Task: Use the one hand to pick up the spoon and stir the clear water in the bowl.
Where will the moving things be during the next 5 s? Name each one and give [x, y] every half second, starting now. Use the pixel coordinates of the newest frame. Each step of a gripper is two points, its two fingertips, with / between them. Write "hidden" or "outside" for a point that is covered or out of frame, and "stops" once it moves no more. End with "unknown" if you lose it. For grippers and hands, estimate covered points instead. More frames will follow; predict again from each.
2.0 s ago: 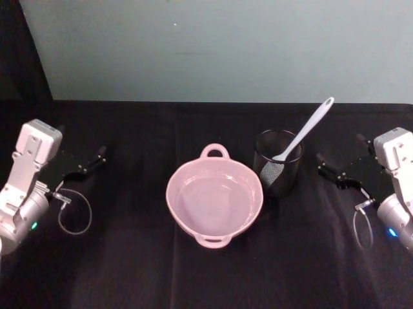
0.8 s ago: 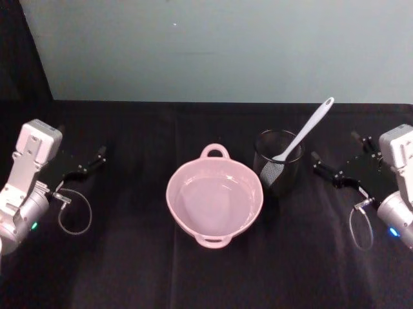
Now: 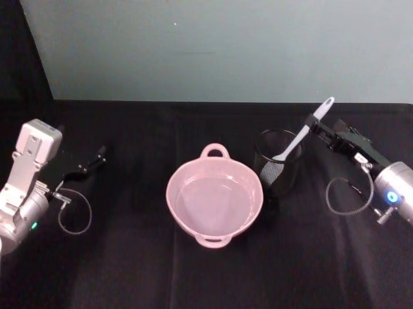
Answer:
white spatula spoon: [295, 143] [295, 143] [295, 143] [295, 143] [295, 143] [299, 135] [302, 118] [305, 99] [263, 100] [224, 145] [228, 183]
robot's right gripper: [308, 120]/[335, 124] [303, 113]/[329, 122] [301, 112]/[327, 120] [305, 112]/[323, 118] [312, 115]/[318, 117] [316, 107]/[320, 108] [320, 82]/[325, 79] [310, 67]/[315, 63] [265, 67]/[270, 63] [223, 117]/[227, 113] [225, 157]/[229, 153]

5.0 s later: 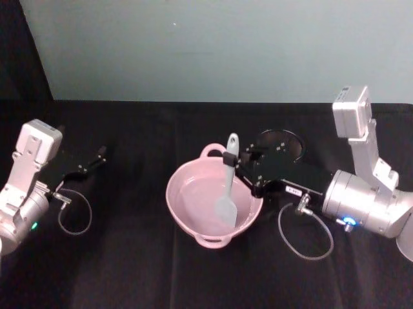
white spatula spoon: [228, 183] [215, 174] [202, 164] [208, 162] [227, 166] [221, 182] [203, 175] [212, 162] [232, 159] [217, 184] [205, 180]
robot's right gripper: [225, 157]/[229, 153] [206, 165]/[209, 160] [189, 147]/[193, 142] [206, 125]/[210, 121] [233, 136]/[238, 132] [225, 163]/[229, 158] [196, 159]/[200, 154] [205, 134]/[209, 130] [232, 138]/[237, 134] [216, 173]/[220, 169] [193, 157]/[197, 153]

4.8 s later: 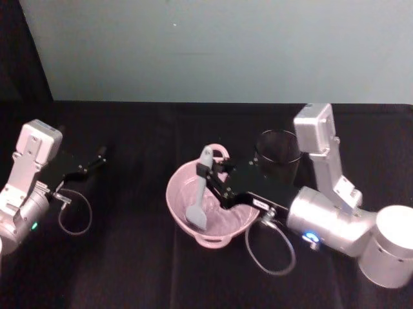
white spatula spoon: [200, 190] [214, 165] [235, 162] [222, 171] [200, 184] [214, 170] [228, 157] [231, 168] [206, 176] [204, 159] [222, 152]
robot's right gripper: [199, 170]/[203, 166] [200, 137]/[205, 134] [230, 130]/[234, 126] [226, 155]/[230, 151] [196, 156]/[200, 152] [194, 132]/[198, 129] [222, 117]/[227, 114] [233, 139]/[237, 135] [199, 150]/[204, 146] [193, 136]/[197, 132] [218, 121]/[223, 118]

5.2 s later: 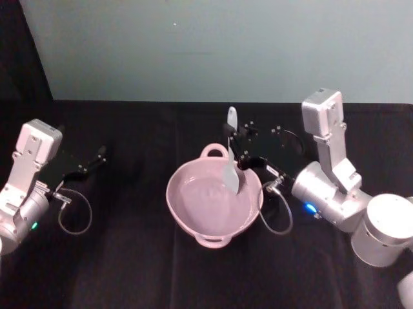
white spatula spoon: [232, 153] [218, 176] [195, 173] [206, 155] [231, 158] [223, 180] [229, 169] [242, 149] [254, 128] [289, 103] [308, 102]
robot's right gripper: [226, 129]/[231, 125] [218, 158]/[223, 154] [188, 155]/[193, 151] [196, 132]/[201, 128] [227, 132]/[232, 128] [219, 162]/[223, 158] [202, 158]/[206, 154] [222, 130]/[227, 128] [254, 100]/[259, 98] [311, 59]/[316, 60] [333, 63]/[338, 65]

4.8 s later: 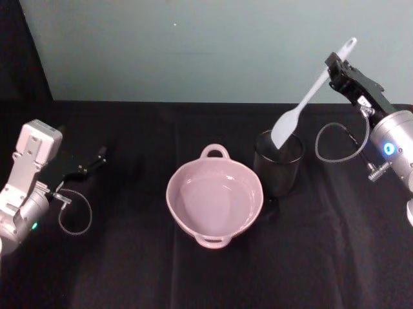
white spatula spoon: [310, 95] [304, 111] [298, 127] [294, 137] [293, 140] stops
robot's right gripper: [331, 59]/[336, 61] [328, 72]/[332, 74] [315, 98]/[319, 100] [312, 107]/[316, 109] [310, 109]/[314, 111] [304, 105]/[319, 112] [301, 101]/[331, 114] [309, 105]/[342, 115] [331, 122]/[371, 123] [348, 152]/[391, 149] [352, 155]/[396, 152]

